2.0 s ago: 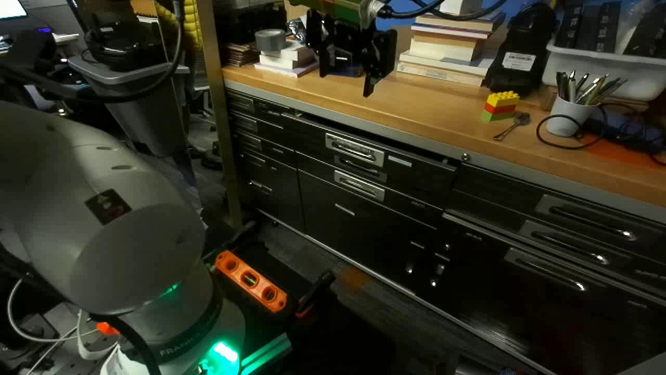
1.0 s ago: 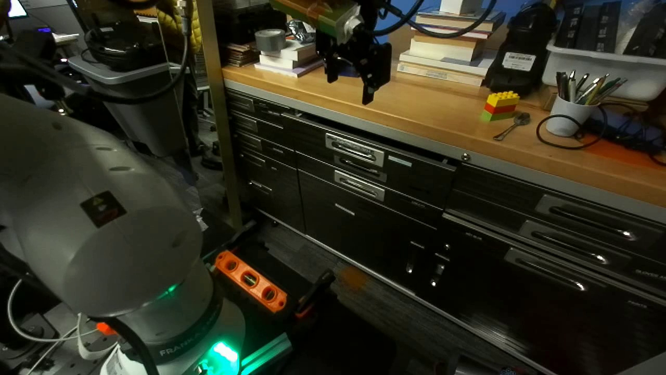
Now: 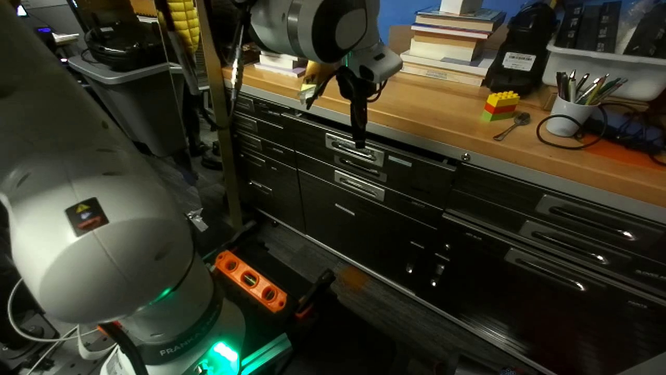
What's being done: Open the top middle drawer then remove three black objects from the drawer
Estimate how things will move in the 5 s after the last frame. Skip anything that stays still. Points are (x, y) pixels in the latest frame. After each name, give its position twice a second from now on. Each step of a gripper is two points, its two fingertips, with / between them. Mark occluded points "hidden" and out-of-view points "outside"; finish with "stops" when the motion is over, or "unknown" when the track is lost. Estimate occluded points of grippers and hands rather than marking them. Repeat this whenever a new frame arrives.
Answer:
black metal drawer with silver handle: (364, 156) (364, 156) (364, 156) (364, 156) (364, 156) (364, 156) (364, 156) (361, 158) (357, 163) (349, 169) (343, 175)
gripper: (361, 147)/(361, 123) (367, 156)/(377, 132) (369, 159)/(382, 136) (369, 162)/(382, 140) (369, 164)/(383, 143) (370, 163)/(384, 142) (371, 169)/(385, 148) (374, 179)/(384, 160) (373, 191)/(384, 175) (371, 212)/(385, 196) (369, 233)/(387, 217)

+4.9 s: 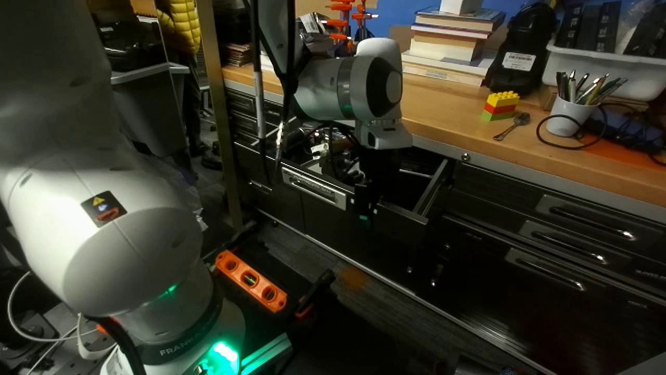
gripper: (369, 228)/(386, 213) (374, 226)/(389, 209) (377, 187)/(379, 169) (363, 164)/(354, 146) (353, 160)/(335, 142) (349, 154)/(324, 140) (351, 153)/(326, 141) (354, 155)/(329, 144) (357, 158)/(332, 148) (362, 160)/(337, 150) (362, 162)/(339, 153)

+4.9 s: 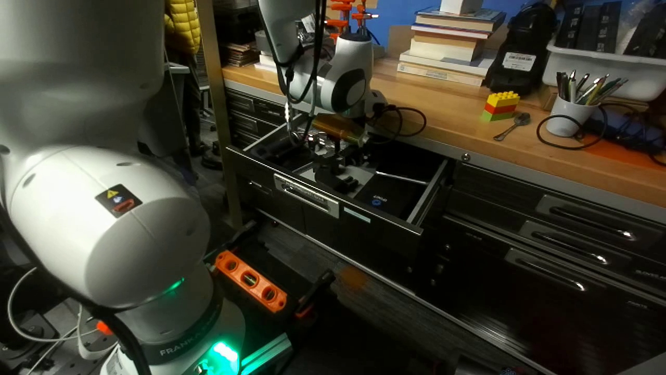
small black flanged bracket: (351, 157) (354, 160) (357, 159) (355, 137) (353, 114) (360, 98) (368, 87) (374, 83) (372, 81) (366, 79) (366, 79)
gripper: (362, 162)/(338, 152) (360, 161)/(349, 157) (361, 163)/(358, 162) (364, 148)/(361, 147) (361, 120)/(359, 119) (367, 96)/(364, 95) (375, 89)/(372, 89) (380, 86)/(378, 86) (388, 84)/(375, 83) (388, 79)/(366, 77) (383, 75)/(360, 68)

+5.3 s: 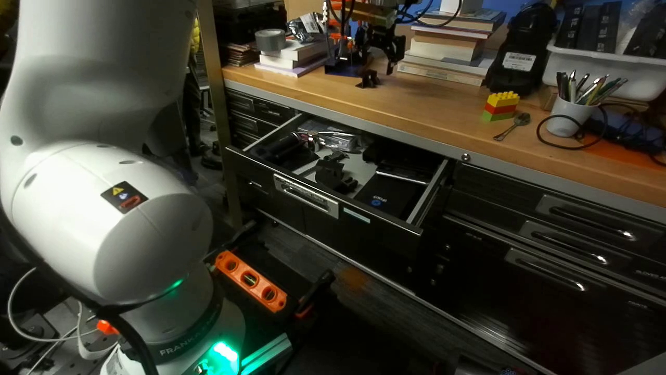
gripper: (390, 74)/(366, 66) (388, 86)/(363, 78) (381, 120)/(355, 111) (376, 147)/(351, 138) (379, 151)/(355, 140) (382, 155)/(358, 145) (384, 156)/(360, 146) (382, 155)/(359, 144) (378, 154)/(355, 142) (378, 158)/(355, 146) (376, 165)/(360, 157)

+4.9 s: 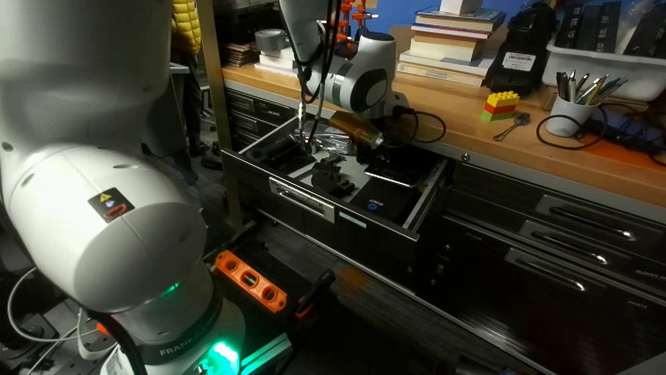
black plastic block: (368, 155) (367, 155) (367, 150) (368, 135) (368, 107) (376, 90) (382, 84) (388, 82) (395, 83) stops
gripper: (376, 165)/(359, 155) (374, 166)/(360, 158) (374, 162)/(360, 156) (377, 144)/(363, 139) (380, 115)/(365, 113) (385, 95)/(370, 93) (393, 94)/(379, 90) (395, 91)/(383, 87) (405, 91)/(386, 85) (407, 93)/(386, 88) (392, 90)/(372, 85)

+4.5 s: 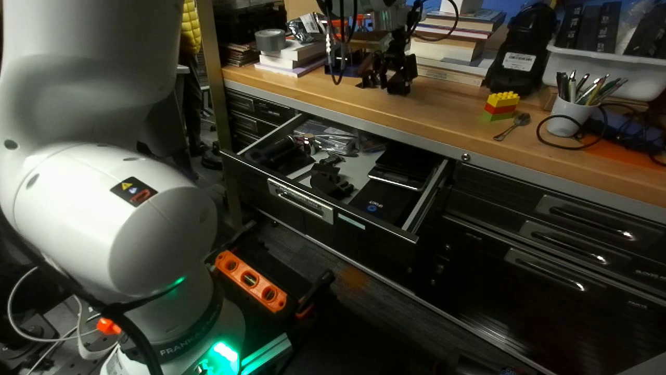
gripper: (407, 93)/(386, 88) (391, 91)/(371, 85) (354, 118)/(344, 109) (339, 149)/(338, 133) (331, 163)/(335, 144) (314, 166)/(320, 147) (311, 171)/(317, 152) (315, 170)/(321, 151) (321, 171)/(327, 152) (325, 175)/(331, 156) (322, 177)/(328, 158)

